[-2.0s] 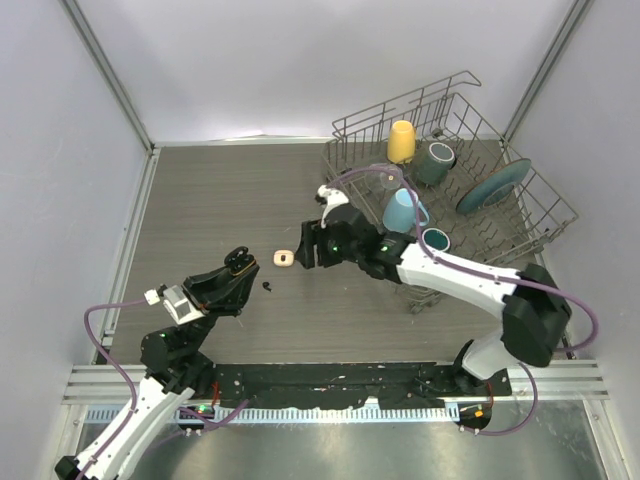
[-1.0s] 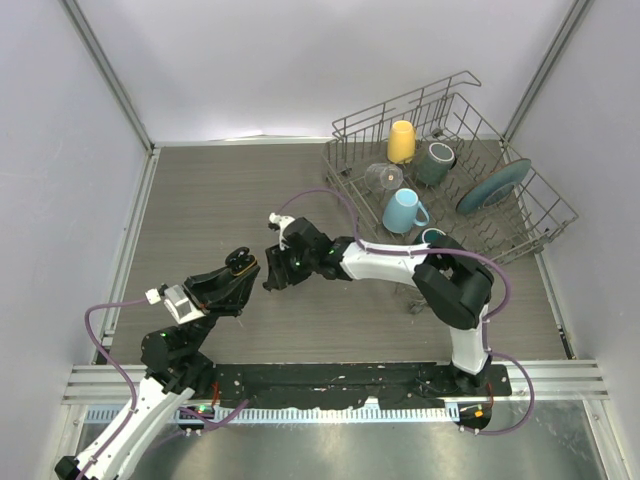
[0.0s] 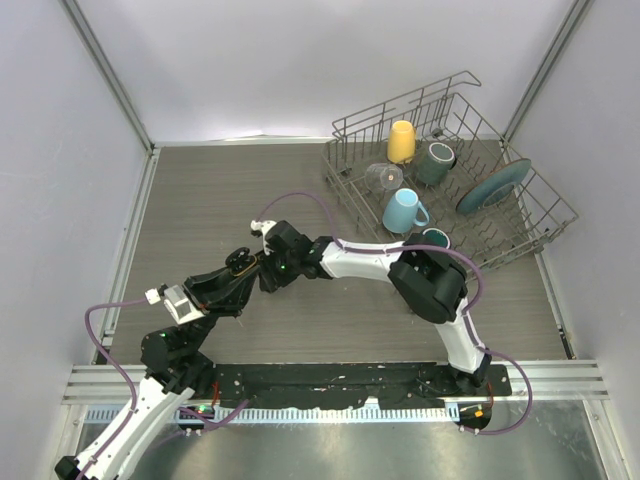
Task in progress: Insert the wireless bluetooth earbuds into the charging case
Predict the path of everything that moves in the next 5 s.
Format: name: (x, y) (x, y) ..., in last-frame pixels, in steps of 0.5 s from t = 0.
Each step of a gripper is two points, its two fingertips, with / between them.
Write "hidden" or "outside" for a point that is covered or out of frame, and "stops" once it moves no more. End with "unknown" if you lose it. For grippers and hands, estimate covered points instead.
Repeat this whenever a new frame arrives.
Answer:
robot's right gripper: (262, 288)/(275, 280) (262, 288)/(274, 279) (261, 287)/(271, 280) (264, 284)/(269, 280) (297, 284)/(306, 282) (298, 284)/(312, 281) (301, 286)/(311, 282) stops

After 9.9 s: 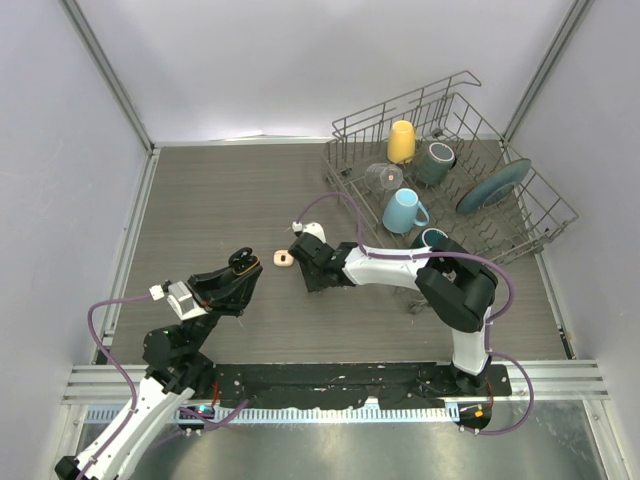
robot's right gripper: (312, 284)/(321, 281) (314, 285)/(323, 281) (315, 285)/(322, 282) (323, 285)/(329, 282) (311, 243)/(318, 241) (275, 250)/(281, 245) (245, 251)/(250, 246) (234, 261)/(240, 255) stops

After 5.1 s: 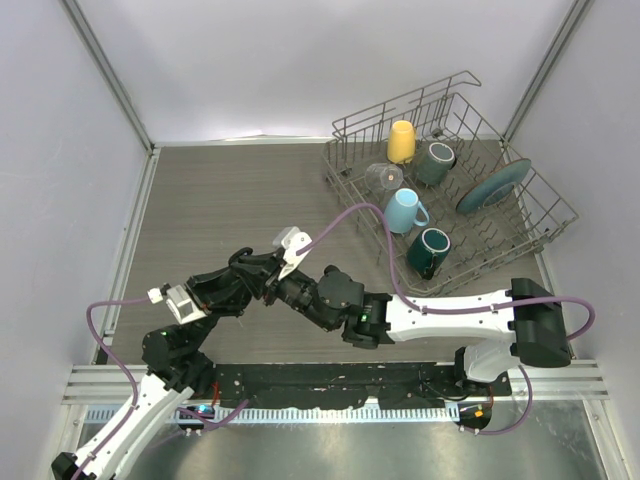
black charging case: (243, 262) (242, 261) (241, 260) (243, 260) (247, 261) (260, 270) (275, 278) (282, 275) (289, 271) (296, 270) (303, 276)
robot's left gripper: (254, 257)/(260, 264) (253, 257)/(260, 264) (252, 255)/(259, 262) (252, 255)/(259, 262) (255, 256)/(262, 263) (270, 267)/(276, 275) (283, 278)/(287, 287) (283, 274)/(287, 283) (280, 263)/(286, 267) (298, 270)/(304, 270) (306, 279)/(312, 279)
robot's right gripper: (233, 265)/(239, 258) (236, 267)/(242, 261) (230, 276)/(247, 258) (226, 278)/(249, 251) (258, 221)/(290, 205) (272, 224)/(302, 212) (268, 240)/(297, 227) (279, 266)/(303, 253) (314, 240)/(345, 233) (320, 242)/(351, 237) (320, 243)/(351, 238)

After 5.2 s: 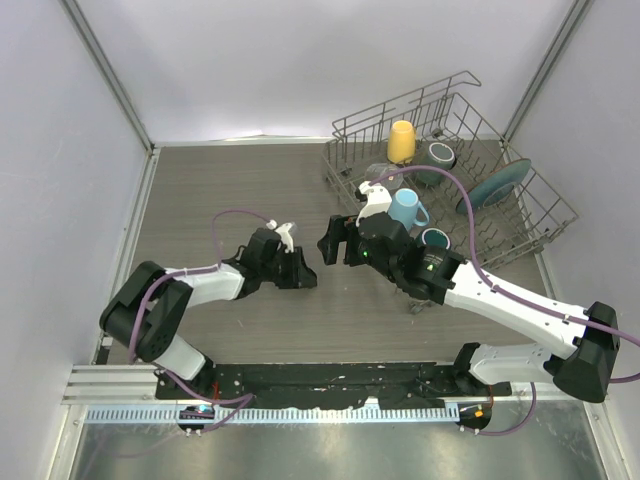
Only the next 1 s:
robot's left gripper: (309, 282)/(316, 282) (309, 284)/(318, 283) (300, 268)/(312, 268)

